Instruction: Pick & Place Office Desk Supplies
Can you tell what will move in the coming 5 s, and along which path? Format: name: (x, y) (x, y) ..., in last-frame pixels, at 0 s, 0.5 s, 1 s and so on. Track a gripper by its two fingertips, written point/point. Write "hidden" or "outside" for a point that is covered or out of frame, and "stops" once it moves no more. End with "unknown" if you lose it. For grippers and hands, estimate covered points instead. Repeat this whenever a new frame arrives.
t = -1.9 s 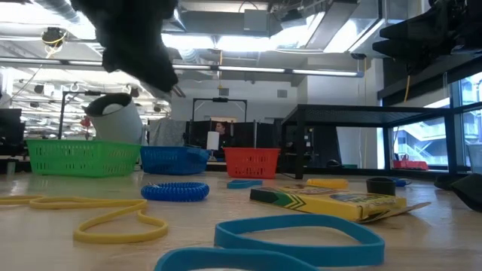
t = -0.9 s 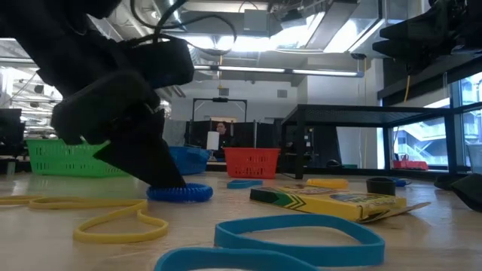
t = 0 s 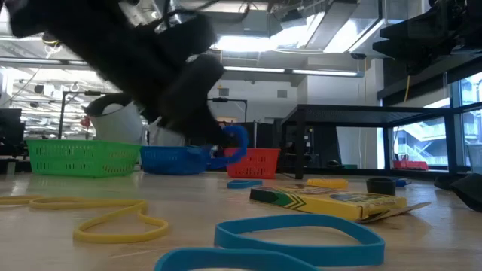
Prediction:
blue spiral wrist coil: (224, 147) (253, 108) (259, 54) (235, 8) (193, 58) (109, 102) (85, 131) (88, 144) hidden hidden hidden
robot's left gripper: (226, 142)/(227, 142) (251, 107)/(253, 107) (255, 49)/(256, 49) outside (186, 71)/(187, 71) (97, 101)/(97, 101) (81, 129)/(82, 130) (86, 140)/(87, 141) (83, 139)/(89, 144) (139, 105)/(145, 107) (212, 93)/(218, 89)

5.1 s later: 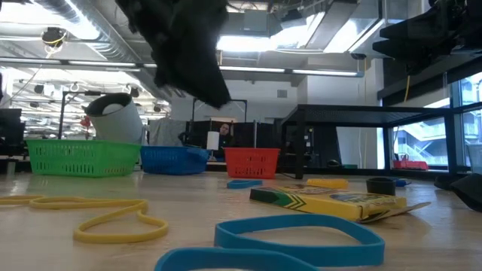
light blue rubber band: (245, 184) (245, 184) (245, 184) (245, 184) (247, 155) (255, 81) (260, 50) (255, 95) (253, 134) (258, 144) hidden
robot's left gripper: (222, 108)/(228, 104) (228, 168)/(235, 169) (231, 177)/(237, 179) (226, 193)/(231, 196) (251, 168)/(251, 168) (263, 69)/(263, 69) (265, 36)/(265, 36) (253, 91)/(253, 91) (257, 134)/(257, 134) (259, 142)/(259, 142) (258, 142)/(260, 142)
robot's right gripper: (380, 33)/(373, 46) (380, 33)/(373, 46) (380, 33)/(373, 46) (380, 33)/(373, 46) (380, 33)/(373, 46) (380, 33)/(373, 46) (380, 33)/(373, 46) (380, 33)/(373, 46) (380, 33)/(373, 46) (385, 28)/(375, 42) (387, 23)/(376, 41)

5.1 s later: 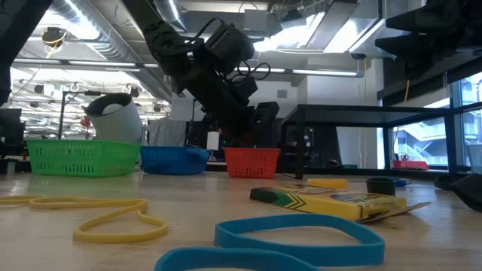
blue spiral wrist coil with key ring: (392, 182) (392, 182) (392, 182) (392, 182) (386, 182) (378, 181) (370, 179) (360, 172) (320, 123) (318, 36) (320, 28)
robot's left gripper: (257, 142)/(260, 142) (257, 133)/(265, 132) (271, 79)/(278, 75) (276, 70)/(284, 65) (276, 71)/(284, 66) (277, 69)/(285, 65) (279, 67)/(286, 62) (283, 59)/(290, 53) (288, 33)/(296, 26) (283, 24)/(289, 15) outside
robot's right gripper: (385, 26)/(375, 44) (374, 76)/(371, 89) (377, 136)/(381, 146) (379, 159)/(385, 167) (381, 181)/(385, 185) (364, 185)/(367, 184) (366, 185)/(368, 184) (354, 174)/(354, 174) (321, 112)/(321, 113) (326, 24)/(324, 27) outside/(331, 0)

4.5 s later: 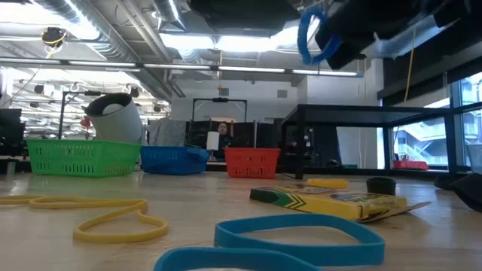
blue spiral wrist coil with key ring: (318, 36) (320, 28) (322, 20) (321, 16) (315, 19) hidden hidden hidden (110, 139) hidden hidden
robot's left gripper: (283, 24)/(289, 15) outside (318, 5)/outside (316, 13)/(316, 12) (311, 21)/(312, 20) outside (245, 15)/(247, 15) (129, 102)/(131, 103) (104, 139)/(106, 140) (99, 140)/(105, 143) (141, 108)/(146, 110)
robot's right gripper: (326, 24)/(324, 27) outside/(331, 0) outside outside outside/(308, 13) outside/(335, 9) outside/(337, 22) (340, 16)/(327, 37) (340, 16)/(327, 37) (340, 16)/(327, 38) (370, 44)/(356, 66)

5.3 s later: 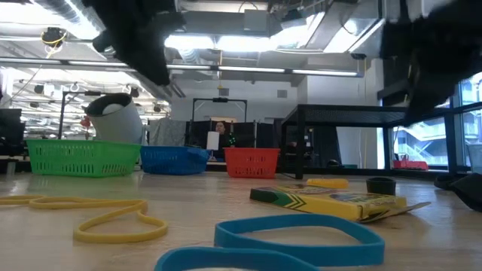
black band: (454, 182) (454, 182) (454, 182) (450, 181) (435, 172) (353, 87) hidden hidden hidden hidden (283, 10)
robot's left gripper: (163, 83)/(168, 84) (179, 70)/(184, 68) (185, 65)/(190, 64) (185, 65)/(190, 64) (185, 65)/(190, 64) (205, 51)/(209, 49) (261, 27)/(268, 17) outside outside outside outside
robot's right gripper: (410, 121)/(408, 128) (440, 168)/(450, 169) (445, 190)/(452, 189) (436, 187)/(440, 186) (431, 182)/(431, 182) (343, 86)/(343, 86) (349, 13)/(348, 14) outside outside outside outside

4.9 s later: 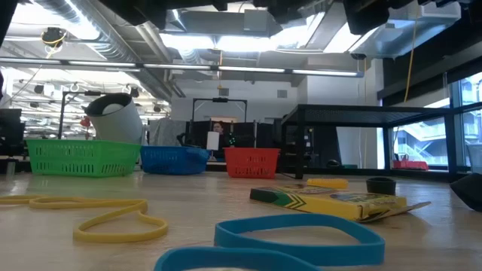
black band: (282, 11) (285, 9) (283, 11) (283, 11) (283, 16) (279, 37) (270, 52) (263, 101) (263, 139) hidden hidden
robot's left gripper: outside outside outside outside outside (345, 14)/(346, 13) (269, 32)/(269, 32) (268, 99)/(268, 99) (265, 141)/(265, 141) (264, 142)/(265, 142) (260, 140)/(265, 141)
robot's right gripper: outside outside outside outside outside outside/(376, 2) (361, 1)/(340, 26) (320, 41)/(321, 50) (313, 56)/(318, 62) stops

